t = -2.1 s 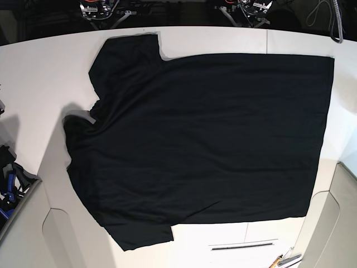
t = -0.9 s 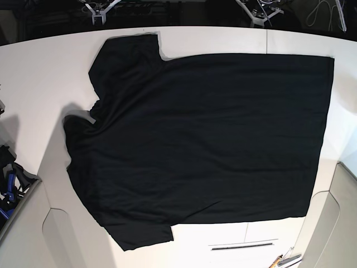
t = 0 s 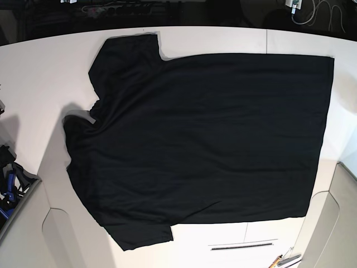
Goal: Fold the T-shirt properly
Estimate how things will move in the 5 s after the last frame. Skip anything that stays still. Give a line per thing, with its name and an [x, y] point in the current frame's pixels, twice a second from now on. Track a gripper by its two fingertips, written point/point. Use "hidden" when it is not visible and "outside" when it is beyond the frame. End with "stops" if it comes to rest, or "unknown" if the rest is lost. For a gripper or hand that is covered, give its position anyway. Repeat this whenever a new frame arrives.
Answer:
robot's left gripper: [269, 1]/[269, 0] [305, 17]/[304, 17] [321, 30]/[320, 30] [326, 40]/[324, 42] [329, 56]/[325, 59] [330, 59]/[327, 61] outside [356, 70]/[351, 75] [326, 68]/[323, 73] [327, 66]/[322, 70] [320, 62]/[316, 67]
robot's right gripper: outside [81, 12]/[81, 12] [96, 40]/[96, 40] [79, 87]/[71, 85] [81, 122]/[68, 115] [115, 125]/[103, 118] [116, 117]/[115, 116] stops

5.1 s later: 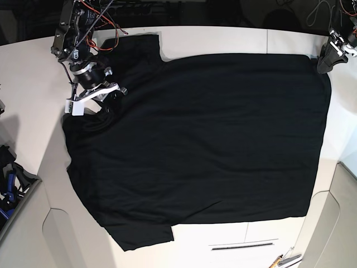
black T-shirt: [192, 139] [192, 139] [191, 137] [189, 129] [189, 126] [188, 126] [188, 125] [188, 125] [186, 136] [186, 150] [185, 151]
robot's left gripper: [321, 65]/[318, 70] [321, 77]/[320, 78] [327, 76]/[327, 77] [335, 79]/[335, 79] [335, 79]/[335, 80] [335, 79]/[335, 80] [335, 79]/[335, 80] [337, 82]/[336, 83] [342, 113]/[342, 113] [329, 136]/[328, 137] [329, 133]/[324, 136]
robot's right gripper: [118, 116]/[117, 116] [118, 116]/[116, 116] [115, 110]/[113, 109] [112, 90]/[110, 90] [110, 89]/[100, 87] [96, 86]/[95, 86] [99, 78]/[98, 78] [90, 69]/[89, 69] [73, 111]/[72, 111] [77, 133]/[76, 133] [80, 132]/[68, 129]

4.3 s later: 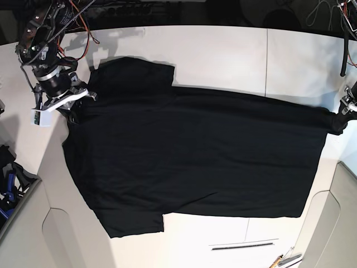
black T-shirt: [186, 150] [185, 150] [185, 151] [185, 152] [185, 154] [185, 155] [186, 156] [186, 156] [186, 157] [186, 158] [188, 145]
robot's left gripper: [337, 131]/[336, 131] [327, 135]/[327, 135] [329, 130]/[322, 133] [328, 126]/[322, 129] [321, 124]/[315, 127] [320, 123]/[314, 125] [320, 123]/[314, 125] [327, 131]/[320, 133] [314, 131]/[313, 131] [299, 118]/[298, 118] [290, 90]/[289, 90]
robot's right gripper: [81, 125]/[80, 125] [77, 133]/[76, 133] [77, 125]/[64, 122] [91, 79]/[79, 77] [108, 80]/[106, 79] [104, 129]/[104, 129] [113, 166]/[104, 165] [115, 164]/[104, 163] [92, 142]/[92, 142] [88, 122]/[88, 122] [92, 114]/[91, 114]

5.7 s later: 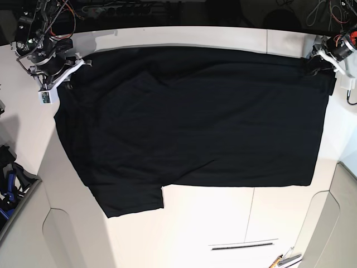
black T-shirt: [185, 121] [178, 115] [182, 108] [190, 102] stops
robot's left gripper: [297, 64]/[296, 64] [286, 50]/[285, 50] [314, 56]/[311, 57] [316, 72]/[310, 72] [317, 86]/[311, 85] [319, 99]/[313, 98] [319, 147]/[309, 146] [310, 184]/[299, 183] [326, 168]/[317, 171] [325, 158]/[315, 162] [315, 163]/[309, 165]
robot's right gripper: [73, 84]/[73, 84] [65, 84]/[65, 84] [62, 110]/[62, 110] [52, 159]/[40, 159] [85, 166]/[73, 163] [96, 164]/[95, 164] stops

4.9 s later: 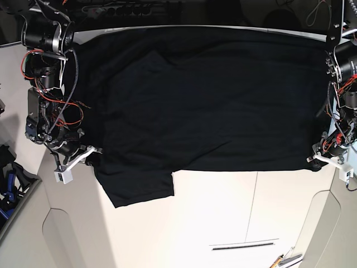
black T-shirt: [190, 102] [192, 96] [194, 90] [196, 83] [196, 81] [195, 79] [195, 78] [195, 78] [195, 78] [195, 78] [196, 75]
robot's left gripper: [316, 161]/[306, 164] [319, 170]/[318, 171] [329, 149]/[328, 149] [328, 119]/[328, 119] [328, 118]/[328, 119] [334, 120]/[333, 121] [335, 118]/[332, 122] stops
robot's right gripper: [98, 164]/[97, 164] [97, 165]/[96, 165] [89, 143]/[88, 144] [85, 111]/[84, 112] [71, 110]/[70, 111] [71, 110]/[70, 111] [74, 125]/[60, 127] [75, 158]/[61, 158] [104, 146]/[90, 145] [110, 154]/[110, 154] [131, 109]/[130, 109]

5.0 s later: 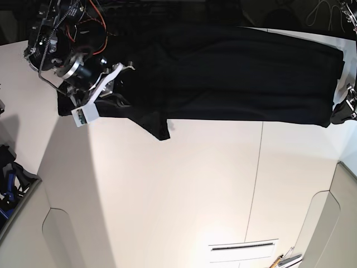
robot's left gripper: [335, 119]/[332, 124] [336, 121]/[333, 125] [336, 122]/[333, 127] [333, 104]/[330, 110] [339, 107]/[333, 111] [356, 92]/[351, 96] [348, 85]/[341, 91] [331, 91]/[323, 96] [324, 92]/[317, 97] [324, 97]/[324, 97] [295, 102]/[294, 102]
robot's right gripper: [131, 109]/[130, 109] [133, 67]/[132, 67] [143, 78]/[125, 86] [140, 84]/[122, 93] [139, 84]/[121, 93] [139, 86]/[121, 94] [139, 86]/[121, 94] [139, 86]/[121, 94] [139, 86]/[121, 94] [137, 90]/[119, 98] [100, 97]/[81, 101]

